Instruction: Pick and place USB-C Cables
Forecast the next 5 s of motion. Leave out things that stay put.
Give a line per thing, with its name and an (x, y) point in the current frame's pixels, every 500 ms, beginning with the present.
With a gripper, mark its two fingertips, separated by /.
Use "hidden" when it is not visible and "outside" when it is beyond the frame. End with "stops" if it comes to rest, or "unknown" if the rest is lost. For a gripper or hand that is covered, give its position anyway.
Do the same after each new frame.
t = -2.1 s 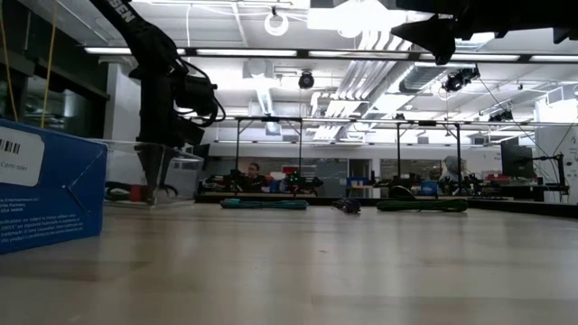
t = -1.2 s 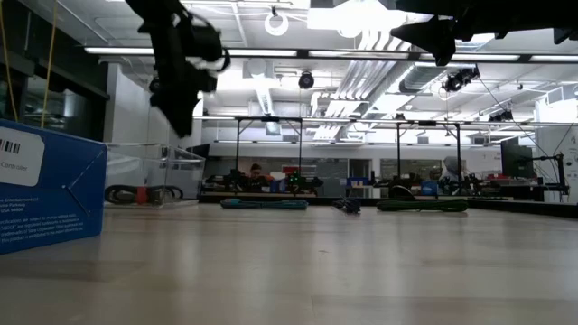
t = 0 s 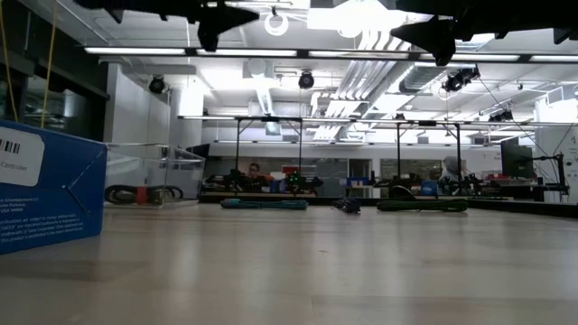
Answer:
robot's left gripper: (258, 13)/outside outside outside outside outside (249, 8)/(249, 8) stops
robot's right gripper: (395, 8)/(391, 31) (395, 5)/(391, 29) (395, 4)/(391, 28) (399, 17)/(392, 38) (399, 16)/(392, 37) (399, 16)/(392, 37) (392, 18)/(398, 37) (380, 24)/(396, 32) (382, 60)/(398, 62) (408, 113)/(424, 113) (419, 171)/(428, 169)

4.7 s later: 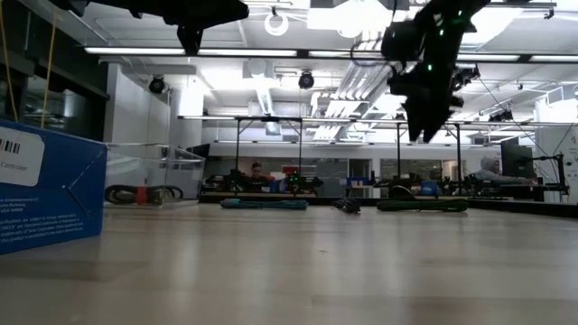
green bundled cable: (422, 205) (422, 205) (422, 205) (422, 205) (422, 205) (424, 205) (424, 205) (416, 156) (408, 107) (413, 59) (403, 40)
robot's left gripper: (249, 12)/(249, 12) (249, 12)/(249, 12) (248, 16)/(248, 16) (248, 16)/(248, 16) (248, 16)/(248, 16) (247, 17)/(247, 17) (247, 17)/(247, 17) (247, 17)/(247, 17) (247, 20)/(247, 20) stops
robot's right gripper: (414, 140)/(427, 140) (412, 183)/(420, 181) (416, 210)/(420, 205) (413, 212)/(420, 211) (414, 212)/(421, 212) (417, 212)/(419, 212) (418, 212)/(418, 212) (417, 208)/(417, 208) (392, 124)/(393, 124) (407, 47)/(407, 47) (398, 37)/(398, 38)

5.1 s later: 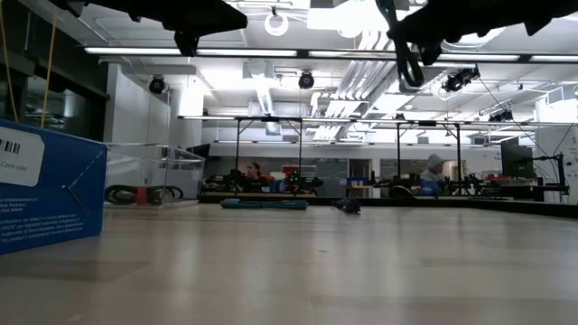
green bundled cable: (399, 38) (397, 4) (393, 28) (384, 34) (324, 39) (315, 41) (308, 43) (306, 45) (306, 50) (305, 53) (305, 55)
robot's left gripper: (247, 22)/(247, 22) (248, 18)/(248, 18) (249, 6)/(249, 6) (260, 1)/(260, 1) (289, 9)/(289, 9) (290, 7)/outside (294, 13)/outside (314, 20)/outside (316, 22)/(317, 21) (316, 25)/(316, 25) (316, 26)/(316, 26)
robot's right gripper: (391, 31)/(391, 32) outside (385, 13)/(384, 13) (375, 22)/(375, 23) (316, 25)/(316, 26) (301, 28)/(301, 29) (300, 23)/(300, 24) (294, 30)/(294, 31) (295, 33)/(294, 34) (294, 37)/(294, 42) (295, 32)/(294, 49)

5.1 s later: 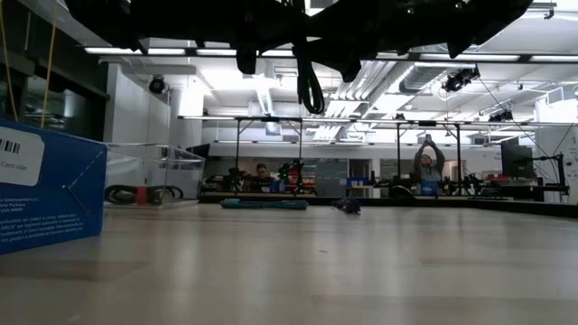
green bundled cable: (304, 55) (281, 52) (229, 50) (195, 50) (193, 51) (194, 62) (181, 77) (161, 94) (155, 134) (148, 168) (144, 184)
robot's left gripper: (316, 26)/(316, 26) (298, 22)/(298, 22) (237, 4)/(236, 4) (216, 18)/(216, 18) (216, 19)/(216, 19) (222, 30)/(222, 30) (191, 69)/(191, 69) (180, 79)/(180, 79) (172, 132)/(172, 132) (169, 168)/(169, 168) (166, 189)/(166, 189)
robot's right gripper: (295, 31)/(294, 51) (316, 22)/(312, 42) outside/(366, 11) outside/(374, 10) outside/(374, 13) stops

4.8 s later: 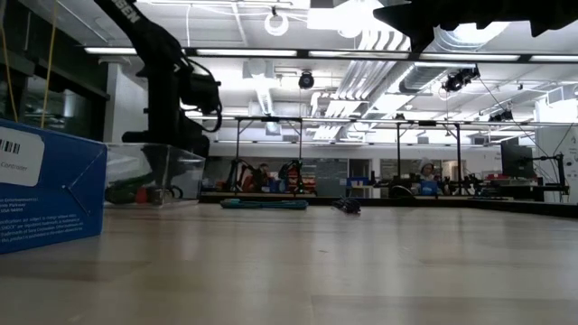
green bundled cable: (143, 183) (146, 184) (145, 185) (144, 187) (145, 189) (151, 191) (159, 191) (164, 191) (170, 190) stops
black cable with red strap: (144, 195) (146, 191) (143, 187) (141, 186) (142, 187) (146, 189) (153, 191) (156, 193) (161, 195) stops
robot's left gripper: (164, 183)/(164, 183) (170, 189)/(170, 189) (167, 189)/(170, 190) (165, 189)/(172, 190) (169, 188)/(177, 189) (176, 189)/(184, 189) (178, 188)/(187, 188) (180, 181)/(188, 181) (191, 136)/(199, 134) (230, 91)/(236, 87) (271, 38)/(273, 26)

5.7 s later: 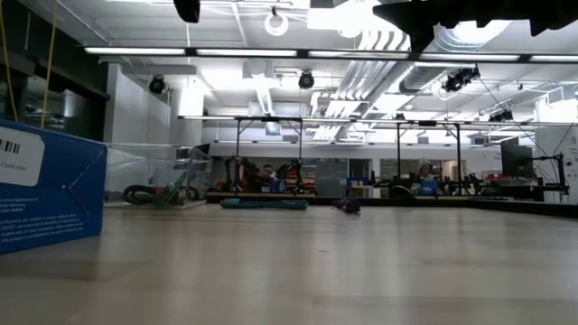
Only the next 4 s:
dark purple bundled cable: (347, 206) (347, 206) (347, 206) (347, 206) (347, 206) (347, 206) (348, 206) (350, 202) (353, 183)
robot's right gripper: outside/(374, 11) outside/(374, 11) (356, 68)/(366, 81) (345, 146)/(362, 148) (340, 190)/(358, 191) (336, 202)/(355, 204) (337, 207)/(354, 208) (344, 209)/(346, 209) (349, 204)/(350, 203)

